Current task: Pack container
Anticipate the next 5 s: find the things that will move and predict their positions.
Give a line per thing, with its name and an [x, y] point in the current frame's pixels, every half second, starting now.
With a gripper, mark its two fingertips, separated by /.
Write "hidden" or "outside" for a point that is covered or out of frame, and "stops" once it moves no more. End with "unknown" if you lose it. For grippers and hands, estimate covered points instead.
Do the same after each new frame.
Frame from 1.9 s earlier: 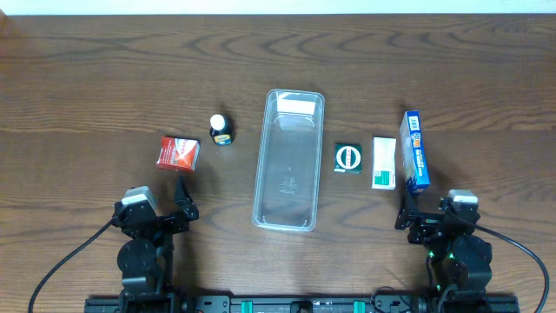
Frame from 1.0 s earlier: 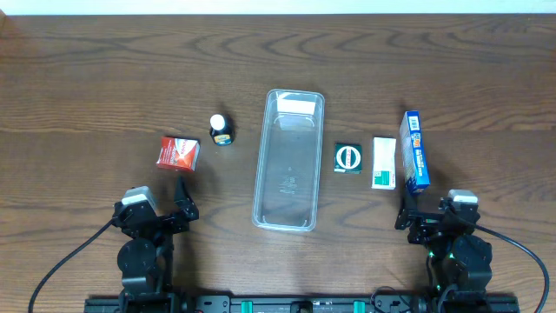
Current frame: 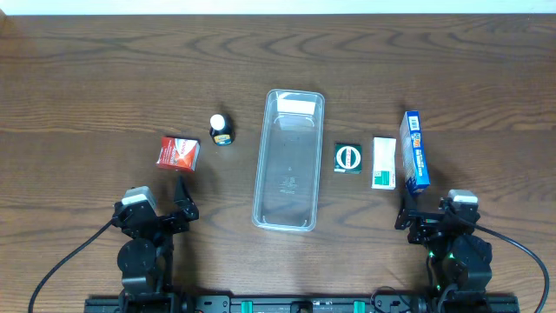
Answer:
clear plastic container: [288, 160] [288, 160] [288, 160] [288, 160] [288, 160] [288, 160] [288, 160] [288, 160] [288, 158] [288, 143] [286, 142]
large blue and white box: [414, 152] [414, 152] [414, 152] [414, 152] [414, 152] [414, 152] [414, 153] [376, 119] [329, 105] [290, 116] [284, 127]
right gripper: [407, 190]/[462, 193] [407, 190]/[462, 193] [408, 179]/[458, 182] [405, 148]/[454, 150] [401, 136]/[447, 137] [406, 143]/[434, 143] [406, 144]/[424, 144] [376, 121]/[395, 123] [333, 111]/[350, 114] [288, 117]/[303, 121] [285, 120]/[299, 123]

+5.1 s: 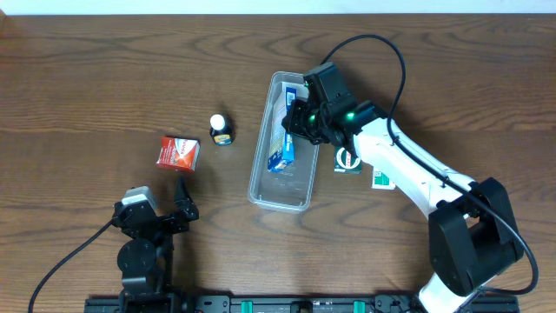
large blue and white box: [283, 129] [279, 136] [279, 136] [280, 136] [283, 136] [289, 138] [294, 140] [291, 144] stops
right gripper: [284, 120]/[298, 123] [282, 120]/[298, 124] [282, 118]/[300, 119] [287, 127]/[300, 126] [289, 133]/[299, 131] [287, 136]/[298, 134] [286, 139]/[297, 137] [298, 133]/[307, 131] [283, 150]/[293, 146] [277, 171]/[286, 166] [278, 171]/[286, 166]

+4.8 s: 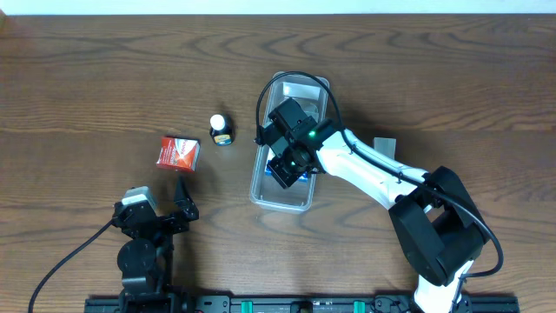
right gripper: [276, 174]/[285, 170] [280, 166]/[289, 161] [279, 171]/[288, 166] [277, 179]/[286, 174] [277, 181]/[286, 176] [281, 171]/[290, 166] [288, 156]/[298, 151] [293, 148]/[303, 144] [296, 152]/[306, 149] [298, 156]/[309, 154] [300, 159]/[311, 158]

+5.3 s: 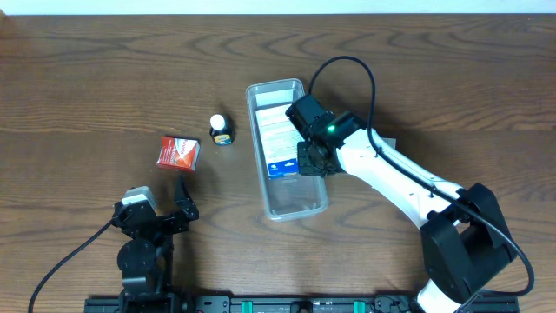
large blue and white box: [281, 140] [290, 134] stops
slim white and green box: [384, 163] [384, 163] [384, 163] [384, 163] [384, 163] [385, 163] [360, 150] [326, 133] [291, 116] [282, 111] [281, 112]
right gripper: [301, 160]/[312, 159] [296, 157]/[311, 160] [312, 152]/[333, 155] [355, 136]/[393, 141] [375, 136]/[414, 141] [374, 149]/[402, 152] [349, 144]/[374, 145] [316, 132]/[340, 133] [283, 121]/[305, 120] [278, 118]/[302, 116] [289, 116]/[310, 114]

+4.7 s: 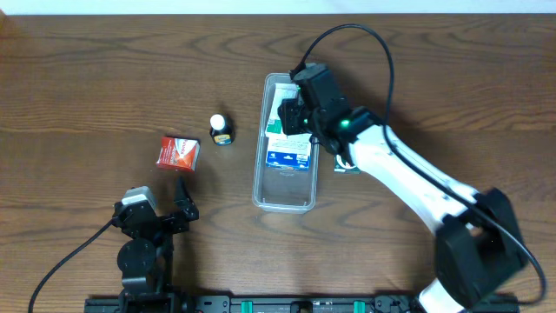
dark green square box: [348, 158] [348, 158] [348, 158] [348, 158] [348, 158] [348, 158] [348, 158] [348, 158] [345, 154] [331, 133] [316, 111]
right gripper: [281, 118]/[306, 116] [295, 115]/[314, 113] [296, 114]/[309, 113] [291, 117]/[301, 117] [288, 117]/[298, 116] [286, 121]/[297, 119] [304, 126]/[326, 125] [340, 138]/[381, 137] [329, 151]/[367, 152] [316, 139]/[350, 139] [303, 127]/[334, 125]

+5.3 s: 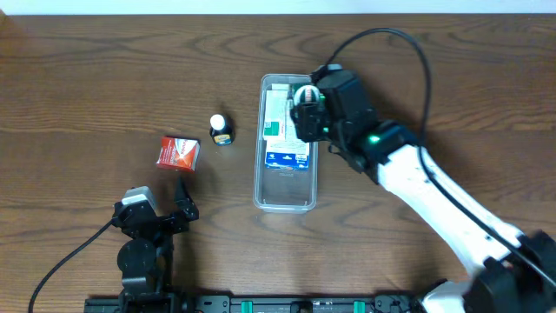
dark green square box: [307, 98] [297, 102] [297, 109] [298, 116] [300, 123] stops
left gripper: [127, 193]/[180, 177] [127, 193]/[180, 177] [127, 193]/[180, 177] [127, 193]/[180, 177] [127, 193]/[180, 177] [124, 189]/[178, 173] [119, 168]/[175, 156] [138, 146]/[189, 143] [154, 151]/[199, 153] [161, 148]/[198, 154] [162, 146]/[198, 156]
right gripper: [295, 120]/[324, 117] [287, 119]/[314, 117] [320, 109]/[352, 112] [362, 96]/[401, 106] [399, 88]/[446, 104] [412, 97]/[465, 117] stops

